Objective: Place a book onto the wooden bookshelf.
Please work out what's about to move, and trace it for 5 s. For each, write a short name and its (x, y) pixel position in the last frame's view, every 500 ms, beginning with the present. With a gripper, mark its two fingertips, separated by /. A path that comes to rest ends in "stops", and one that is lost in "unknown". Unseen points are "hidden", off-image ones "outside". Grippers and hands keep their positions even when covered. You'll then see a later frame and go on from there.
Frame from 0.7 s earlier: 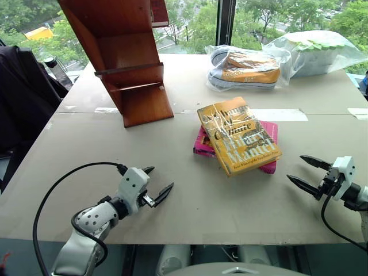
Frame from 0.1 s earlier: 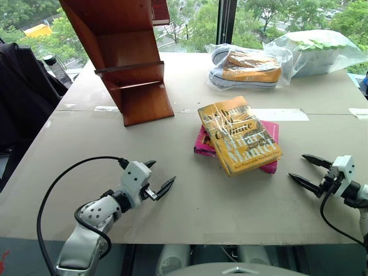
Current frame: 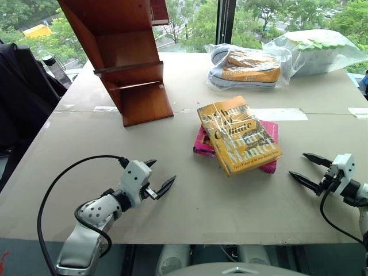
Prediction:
yellow hardcover book: (238, 136) (237, 135) (235, 134) (229, 137) (225, 139) (221, 141) (220, 141) (245, 70) (211, 34) (156, 46) (141, 51)
left gripper: (157, 160)/(176, 175) (158, 154)/(176, 172) (159, 147)/(176, 168) (165, 148)/(179, 168) (179, 156)/(189, 163) (194, 164)/(199, 159) (206, 159)/(212, 153) (213, 94)/(224, 98) (178, 46)/(187, 59) (138, 43)/(141, 57) (127, 45)/(131, 60)
right gripper: (302, 154)/(289, 171) (285, 142)/(275, 155) (267, 131)/(262, 139) (256, 130)/(252, 136) (273, 146)/(265, 160) (290, 162)/(277, 183) (296, 173)/(283, 200) (292, 136)/(278, 161) (282, 103)/(269, 127) (274, 85)/(261, 110) (273, 81)/(258, 103)

